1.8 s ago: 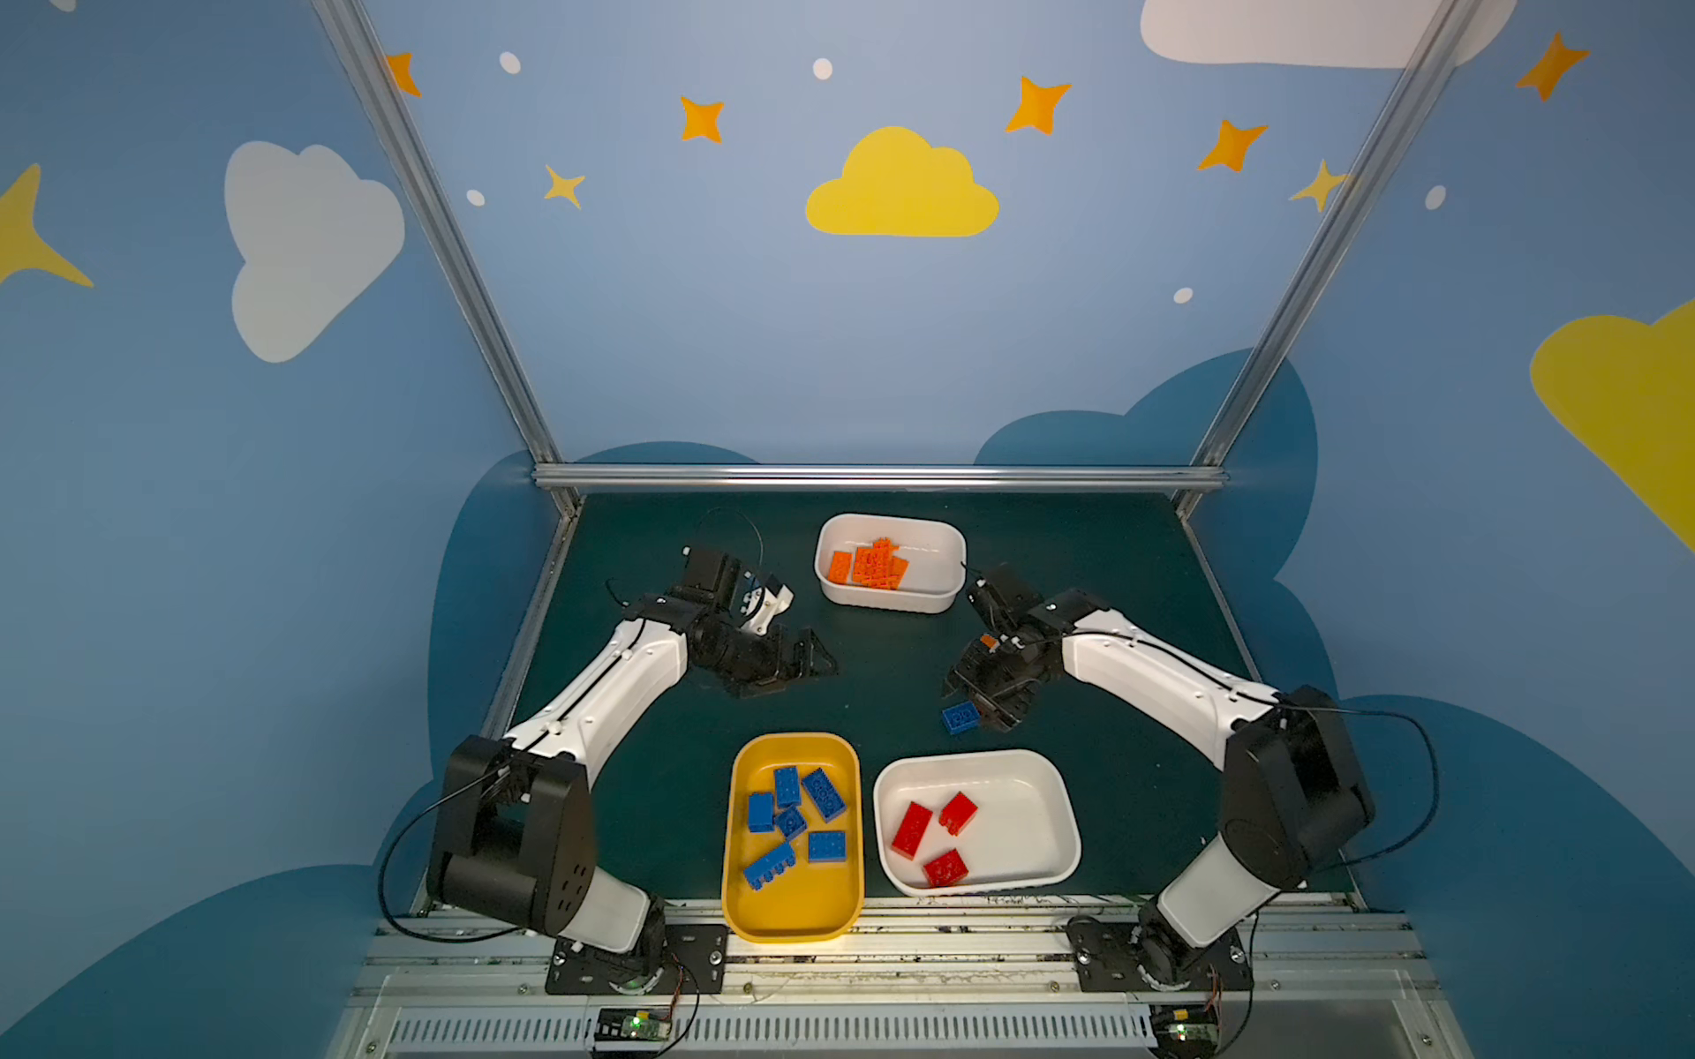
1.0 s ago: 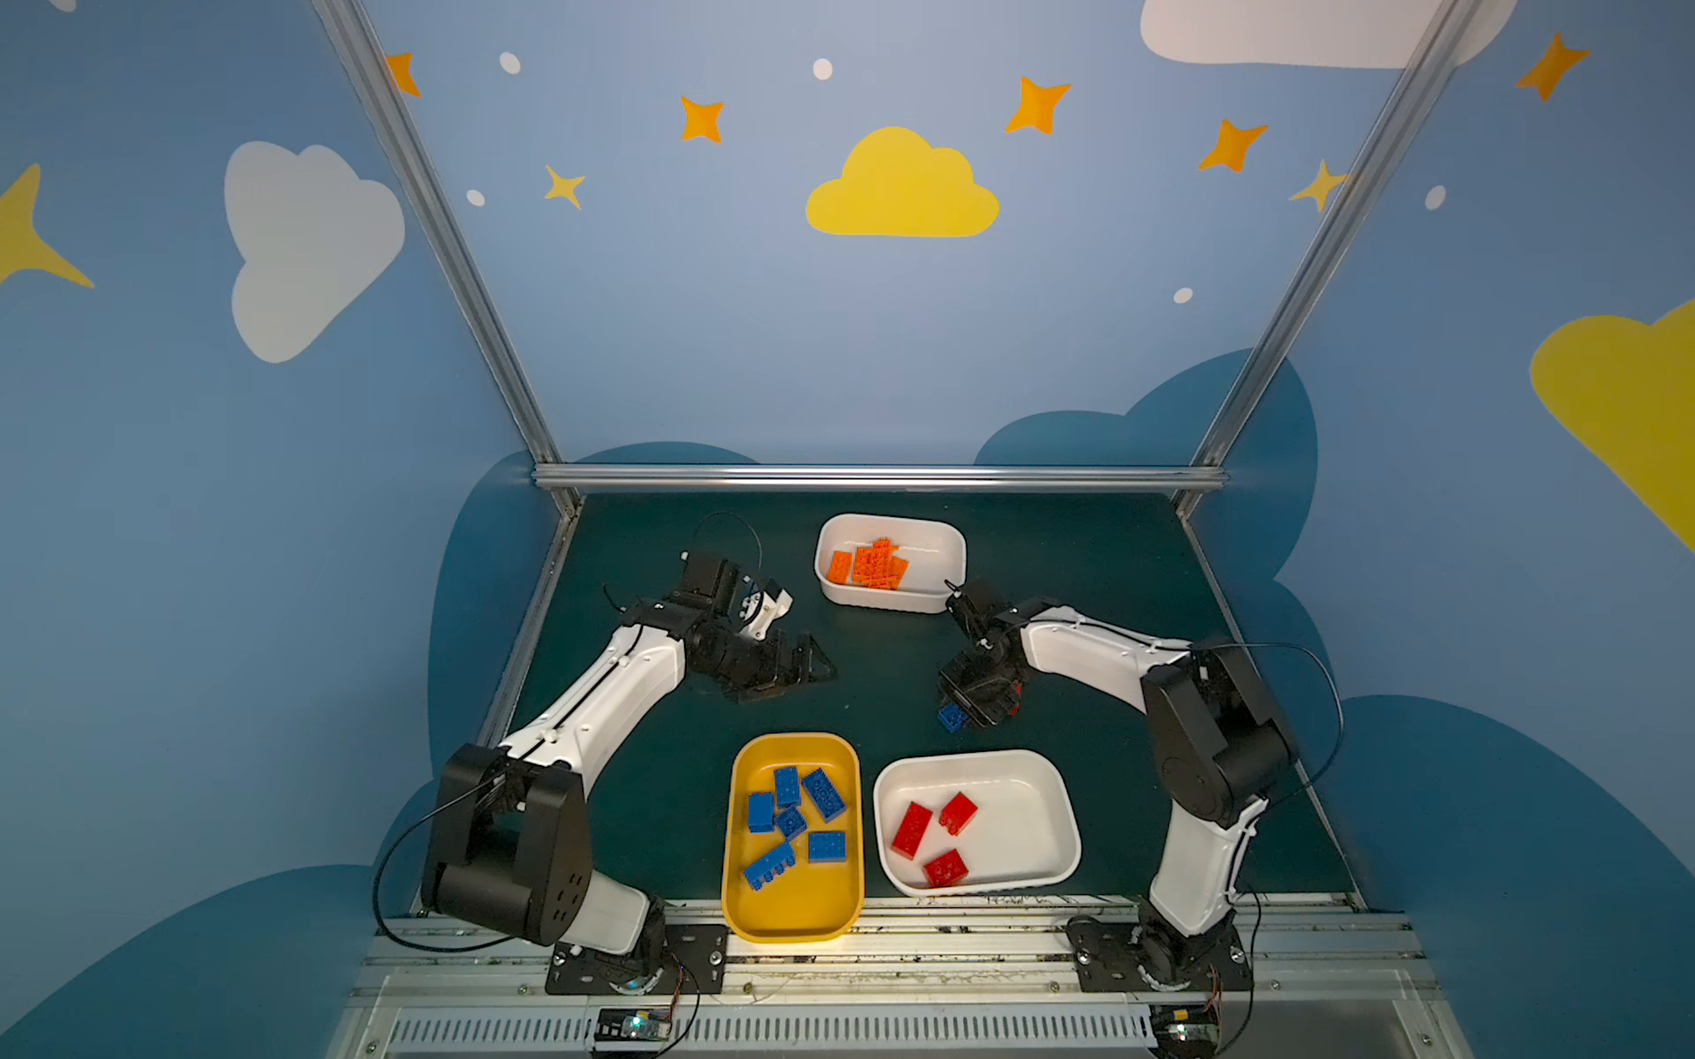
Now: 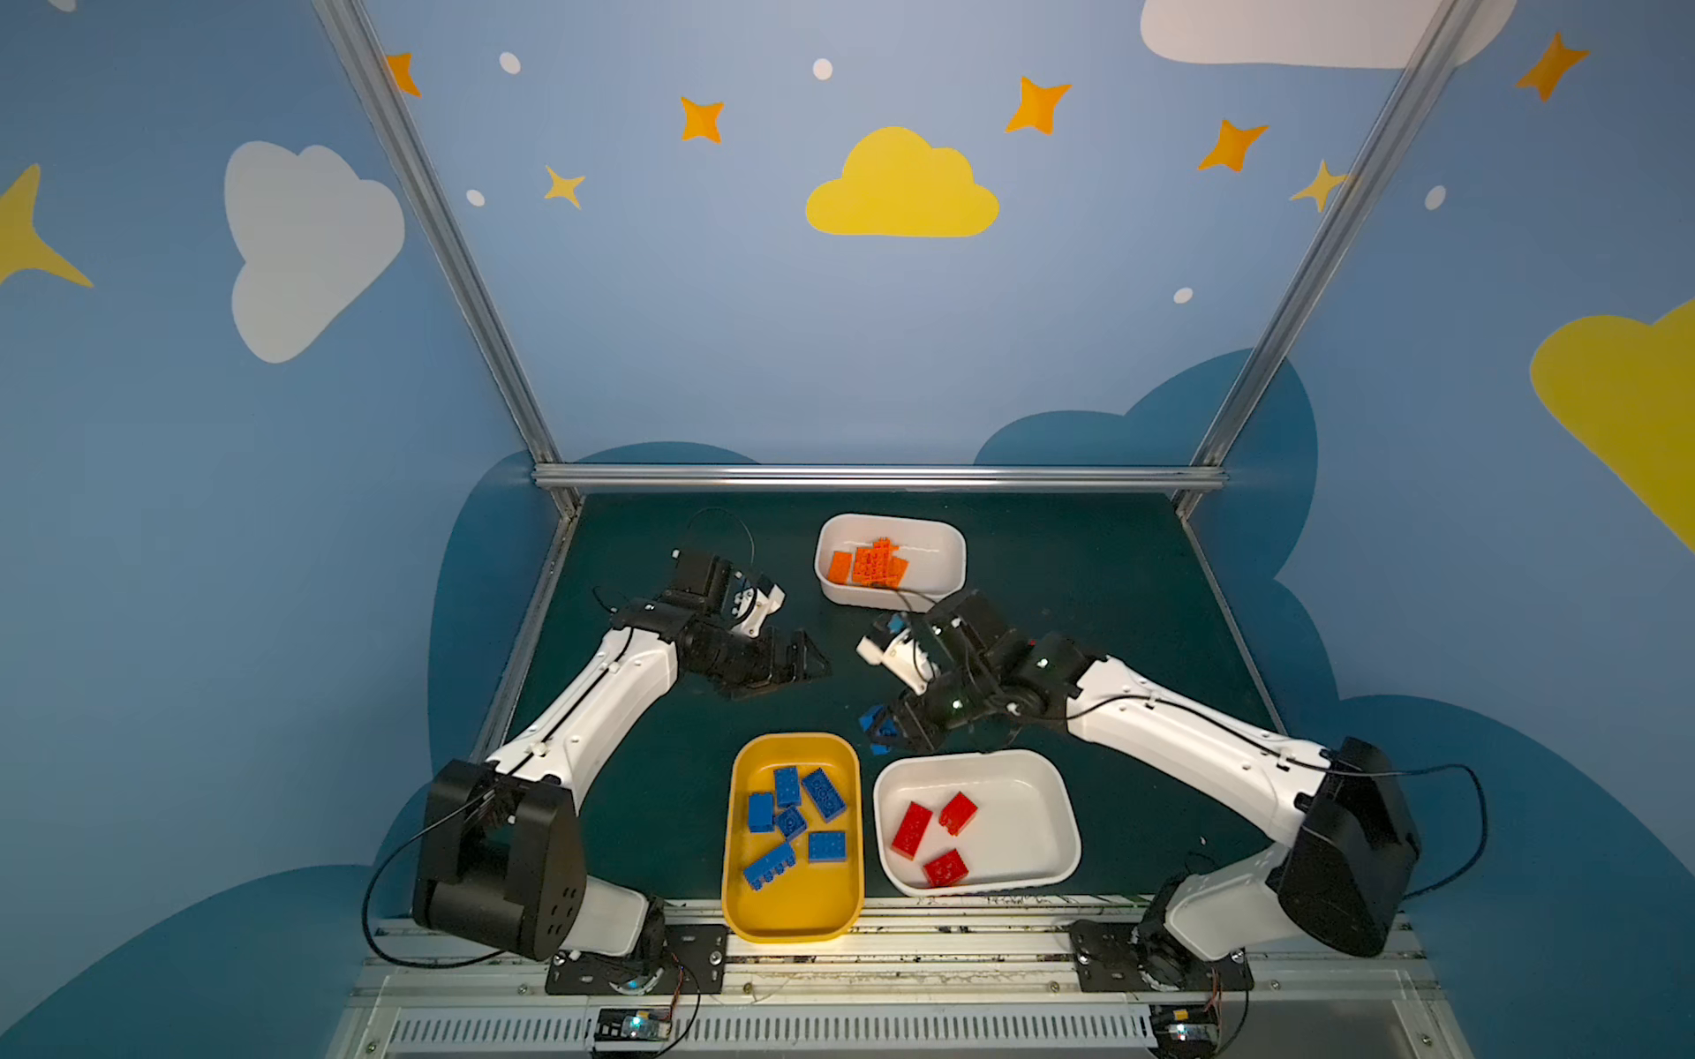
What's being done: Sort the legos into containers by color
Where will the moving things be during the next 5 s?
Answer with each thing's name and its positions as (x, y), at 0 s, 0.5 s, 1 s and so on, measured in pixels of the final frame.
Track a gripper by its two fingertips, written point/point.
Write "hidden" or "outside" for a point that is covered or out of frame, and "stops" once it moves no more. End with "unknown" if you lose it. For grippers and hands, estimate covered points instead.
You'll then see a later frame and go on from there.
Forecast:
blue lego brick: (879, 723) (838, 824) (814, 885) stops
blue lego brick: hidden hidden (980, 672) hidden (980, 672) (980, 672) (980, 670) (965, 655) (886, 735) (818, 833) (773, 897)
robot's right gripper: (868, 736)/(878, 725) (807, 889)/(803, 867) (829, 870)/(825, 828) (965, 719)/(975, 687) (981, 690)/(989, 665) (967, 673)/(974, 652) (976, 677)/(981, 661) (968, 668)/(971, 658) (891, 734)/(892, 720) (813, 883)/(807, 867) (790, 890)/(780, 851)

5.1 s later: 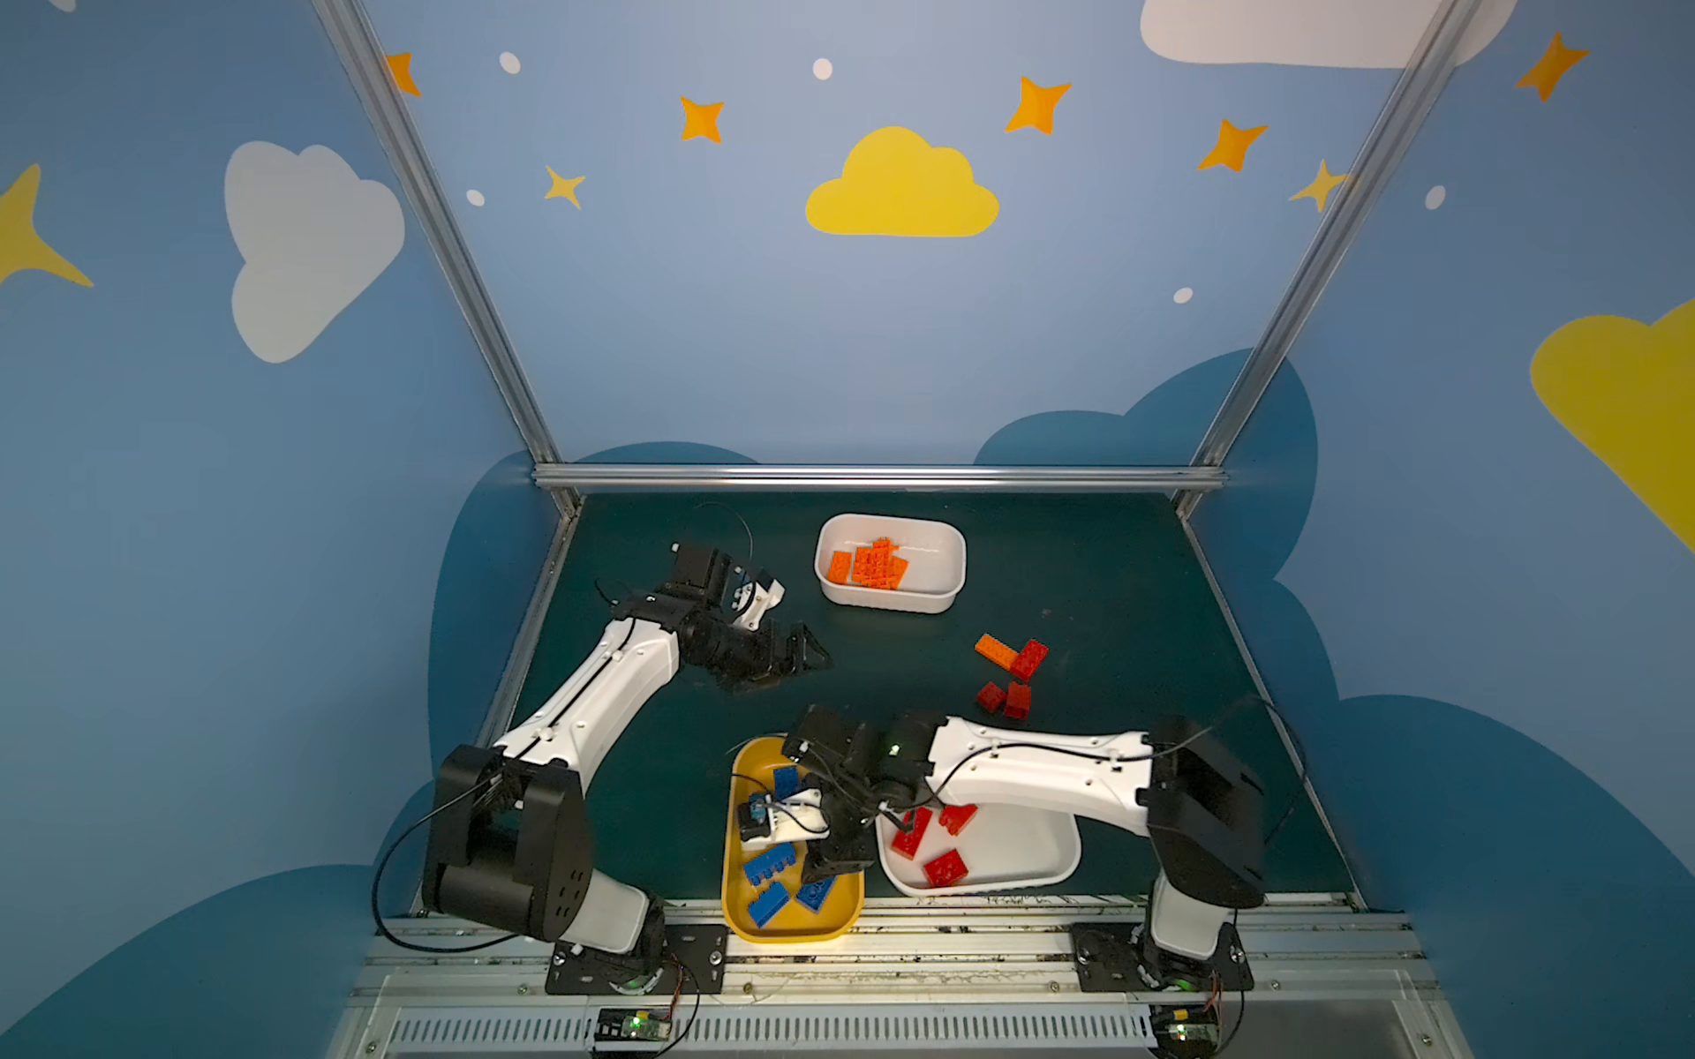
small red lego brick: (991, 696) hidden (991, 696) (991, 696) (988, 713) (972, 798) hidden (972, 847) stops
robot's right gripper: (805, 878)/(797, 837) (949, 738)/(963, 699) (981, 691)/(1006, 666) (977, 702)/(998, 681) (983, 702)/(994, 691) (953, 790)/(959, 771) (988, 859)/(989, 836) (979, 769)/(998, 736) (1011, 692)/(1051, 693) (1009, 703)/(1038, 706) (1015, 692)/(1033, 692)

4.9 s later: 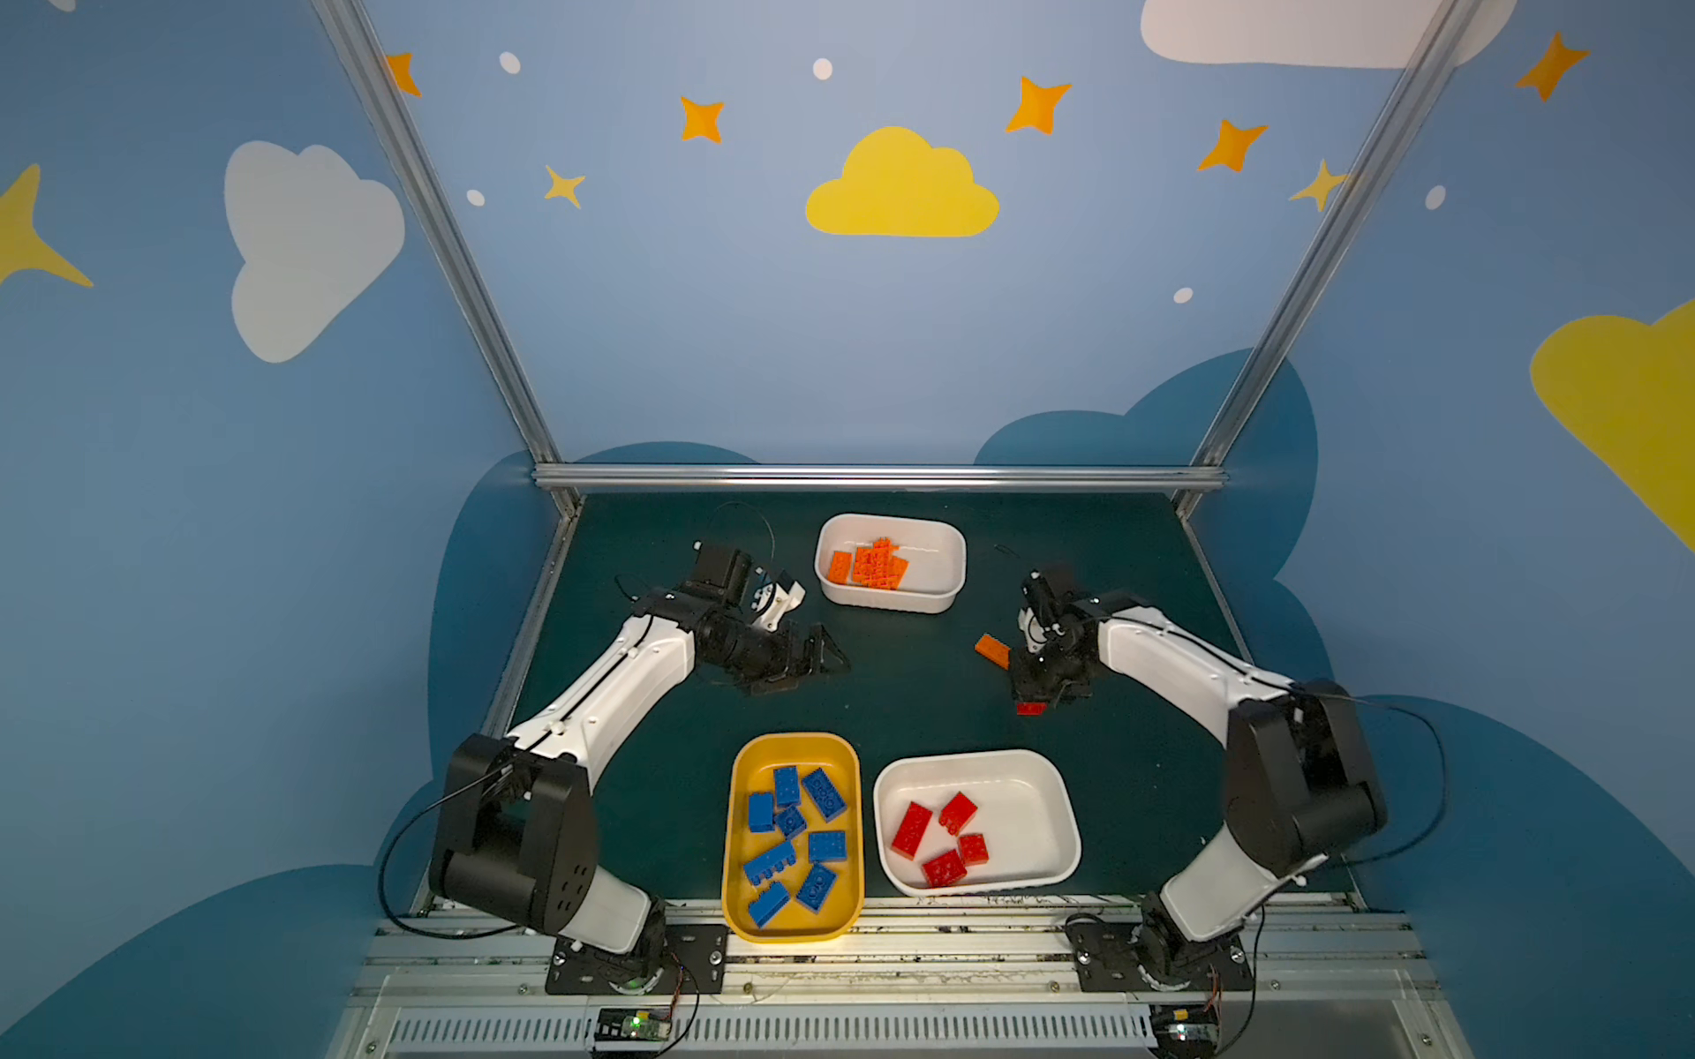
small red lego brick: (1030, 699) (1015, 785) (995, 819) stops
long red lego brick: hidden (1028, 659) (1028, 659) (1028, 659) (1028, 659) (1028, 662) (1029, 667) (1033, 682) (1030, 735) (1021, 813) (1020, 829)
robot's right gripper: (1015, 695)/(1034, 695) (999, 783)/(1016, 777) (974, 815)/(1003, 806) (1022, 702)/(1064, 705) (1036, 642)/(1073, 665) (1027, 648)/(1057, 668) (1026, 653)/(1050, 669) (1034, 665)/(1050, 673) (1004, 765)/(1022, 767) (1002, 808)/(1036, 806) (1005, 696)/(1037, 685)

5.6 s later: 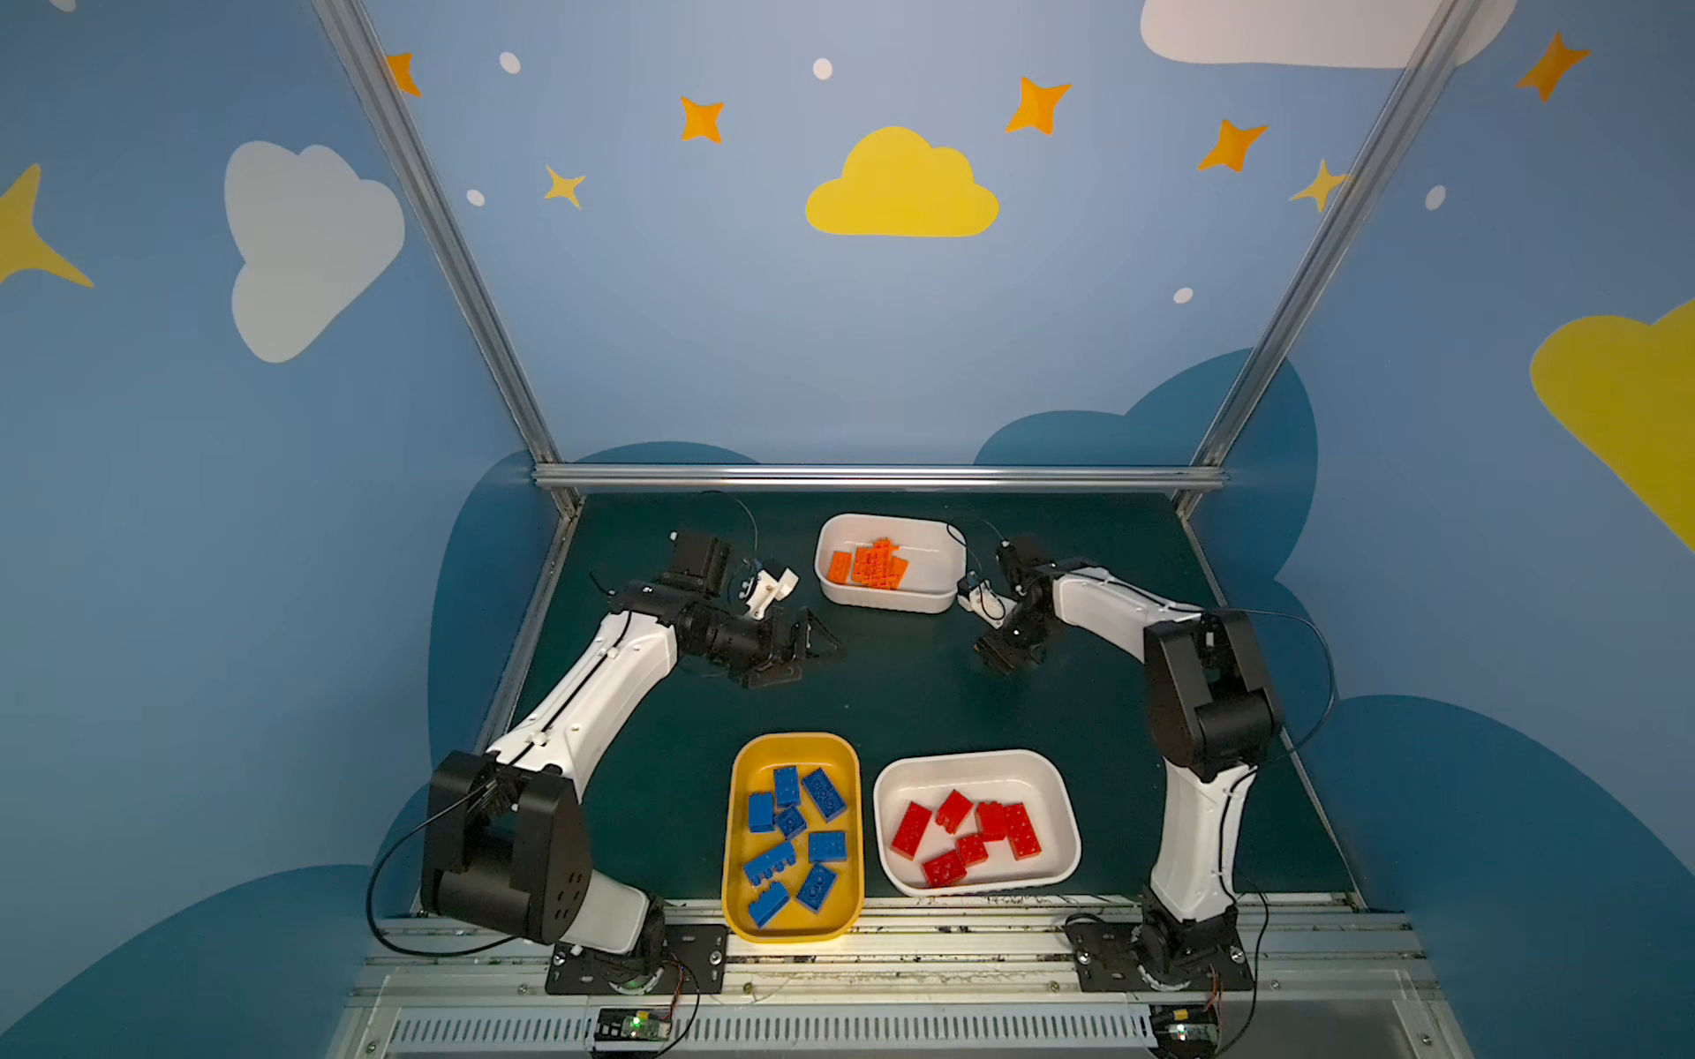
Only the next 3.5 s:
orange lego brick: hidden (996, 651) (996, 634) (959, 580) (924, 555) (924, 569) stops
robot's left gripper: (801, 671)/(842, 652) (796, 675)/(839, 655) (796, 663)/(840, 644) (799, 634)/(844, 616) (796, 591)/(841, 574) (749, 592)/(796, 583) (704, 622)/(758, 624) (668, 651)/(728, 656)
robot's right gripper: (990, 663)/(1013, 643) (991, 657)/(1008, 640) (998, 650)/(1008, 641) (936, 553)/(949, 547) (915, 557)/(933, 554) (962, 544)/(997, 540) (1069, 631)/(1120, 630) (1073, 620)/(1126, 620)

